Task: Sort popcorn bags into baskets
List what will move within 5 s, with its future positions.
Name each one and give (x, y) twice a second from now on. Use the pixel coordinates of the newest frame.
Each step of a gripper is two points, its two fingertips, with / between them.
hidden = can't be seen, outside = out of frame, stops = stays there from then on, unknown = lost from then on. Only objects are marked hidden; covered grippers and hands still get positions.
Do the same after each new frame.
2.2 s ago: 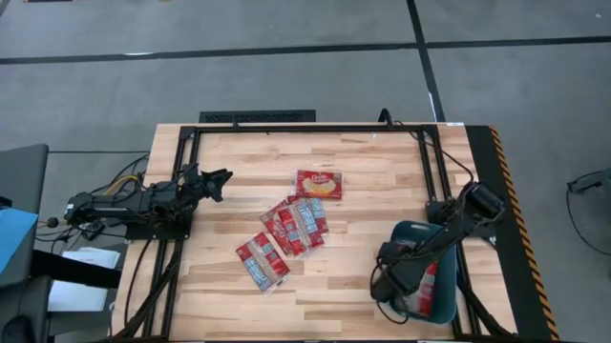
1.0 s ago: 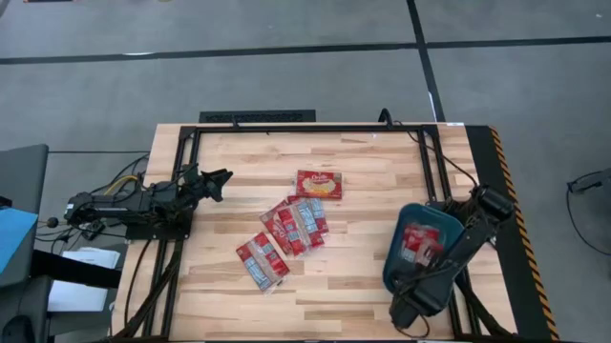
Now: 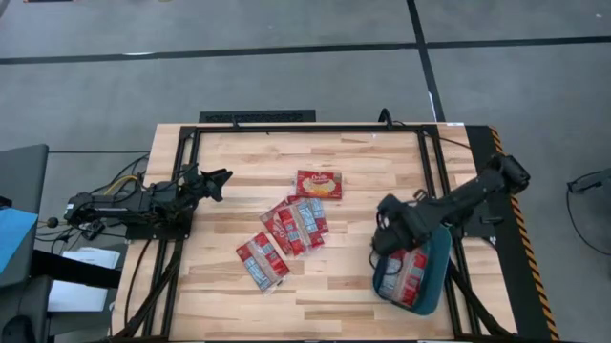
teal plastic basket: (412, 265) (412, 276) (411, 283) stops
red and yellow popcorn bag: (319, 184) (319, 184) (319, 184) (319, 184) (319, 183) (319, 183) (336, 209) (358, 242) (382, 271) (410, 292) (416, 295)
red striped popcorn bag: (403, 275) (402, 286) (401, 292) stops
robot's right gripper: (399, 212)/(399, 211) (416, 213)/(417, 212) (408, 221)/(409, 220) (340, 210)/(344, 204) (325, 206)/(329, 190) (325, 197)/(327, 184) (326, 193)/(327, 192) (348, 236)/(348, 236) (408, 280)/(408, 279) (422, 288)/(423, 288) (409, 284)/(410, 284)

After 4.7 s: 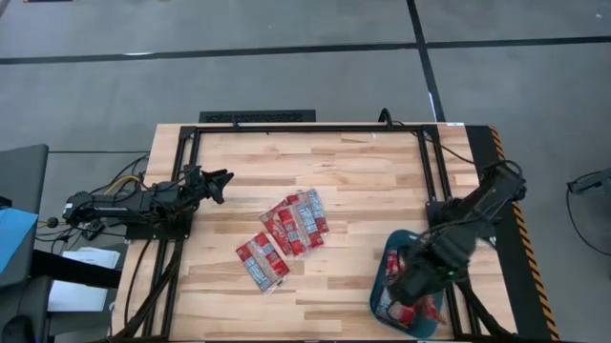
red and yellow popcorn bag: (422, 301) (411, 291) (406, 285) (403, 284) (401, 284) stops
red striped popcorn bag: (301, 228) (301, 228) (301, 228) (301, 228) (301, 228) (301, 228) (309, 228) (320, 226) stops
robot's left gripper: (228, 169)/(233, 173) (229, 171)/(234, 175) (229, 171)/(234, 176) (229, 171)/(234, 176) (233, 176)/(237, 181) (235, 181)/(238, 185) stops
robot's right gripper: (420, 294)/(422, 293) (405, 282)/(407, 282) (392, 277)/(398, 275) (378, 264)/(389, 259) (330, 246)/(338, 241) (296, 233)/(310, 221) (293, 239)/(309, 226) (308, 228)/(325, 215) (325, 226)/(338, 211) (342, 219)/(357, 208) (322, 227)/(334, 219)

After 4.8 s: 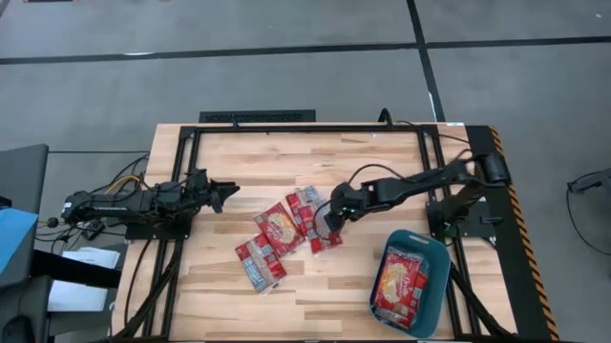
red striped popcorn bag: (321, 226) (319, 227) (318, 225) (348, 231) (384, 256) (408, 273) (413, 279) (404, 282) (398, 283) stops
robot's right gripper: (328, 222)/(342, 214) (320, 231)/(331, 224) (323, 222)/(324, 222) (353, 225)/(353, 225) (394, 250)/(394, 249) (422, 274)/(422, 273) (423, 274)/(423, 274) (405, 281)/(409, 281) (389, 271)/(394, 271) (325, 209)/(330, 204) (317, 219)/(330, 213)

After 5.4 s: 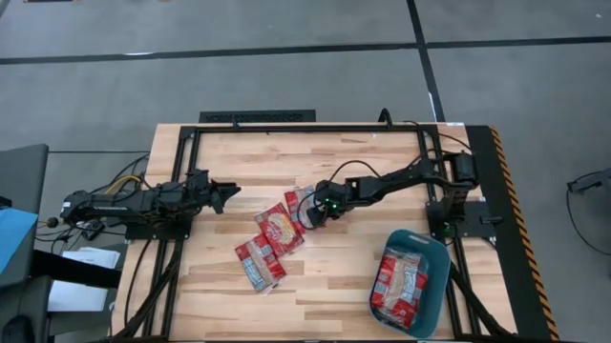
red striped popcorn bag: (305, 210) (304, 211) (312, 215) (341, 244) (385, 263) (399, 270) (406, 276) (409, 278) (410, 279) (406, 275) (403, 271)
robot's right gripper: (310, 222)/(322, 217) (317, 219)/(318, 219) (324, 219)/(324, 219) (352, 246)/(352, 246) (398, 266)/(398, 266) (428, 276)/(428, 276) (428, 281)/(430, 280) (434, 287)/(438, 285) (431, 293)/(433, 292) (405, 301)/(407, 300) (388, 297)/(390, 296)

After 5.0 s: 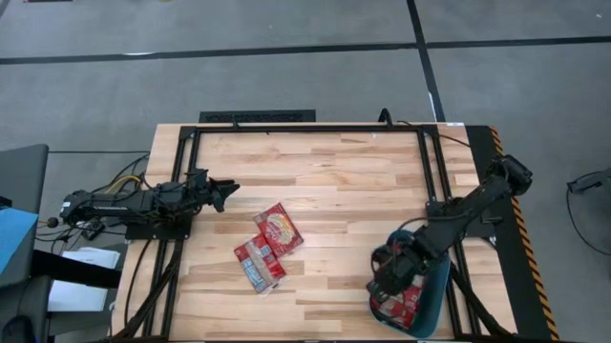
red and yellow popcorn bag: (279, 230) (279, 230) (279, 230) (281, 231) (283, 232) (288, 235) (291, 236) (295, 236) stops
robot's left gripper: (235, 181)/(239, 185) (238, 207)/(239, 214) (244, 205)/(247, 212) (247, 210)/(255, 220) (259, 218)/(266, 226) (266, 223)/(269, 227) (271, 226)/(271, 226) (275, 225)/(275, 225) (278, 226)/(278, 226) (281, 225)/(281, 225) (282, 219)/(282, 219)
robot's right gripper: (388, 297)/(390, 296) (338, 259)/(340, 256) (329, 261)/(337, 249) (327, 265)/(336, 254) (326, 263)/(335, 253) (314, 241)/(323, 233) (304, 247)/(312, 237) (302, 230)/(310, 217) (302, 228)/(306, 214) (299, 232)/(301, 220) (298, 234)/(298, 231)

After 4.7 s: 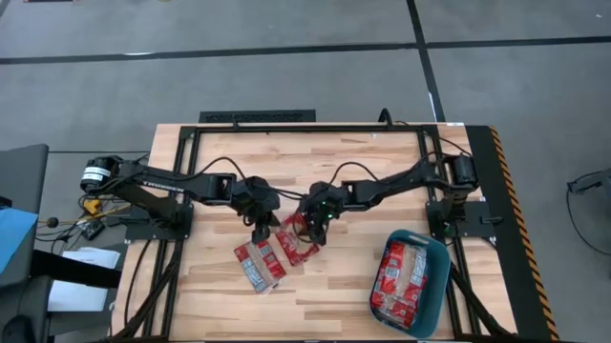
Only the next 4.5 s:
red and yellow popcorn bag: (297, 239) (295, 242) (318, 246) (379, 243) (407, 253) (406, 268) (403, 270) stops
robot's left gripper: (281, 223)/(281, 223) (284, 217)/(284, 217) (281, 207)/(282, 215) (274, 191)/(276, 203) (273, 191)/(276, 203) (274, 189)/(277, 201) (273, 188)/(276, 200) (267, 194)/(271, 206) (242, 225)/(246, 234) (244, 233)/(248, 243)
robot's right gripper: (297, 235)/(297, 224) (298, 234)/(298, 233) (318, 240)/(318, 240) (383, 238)/(383, 237) (419, 256)/(420, 256) (416, 268)/(418, 267) (418, 270)/(424, 267) (418, 266)/(429, 261) (391, 260)/(399, 254) (374, 260)/(382, 252)

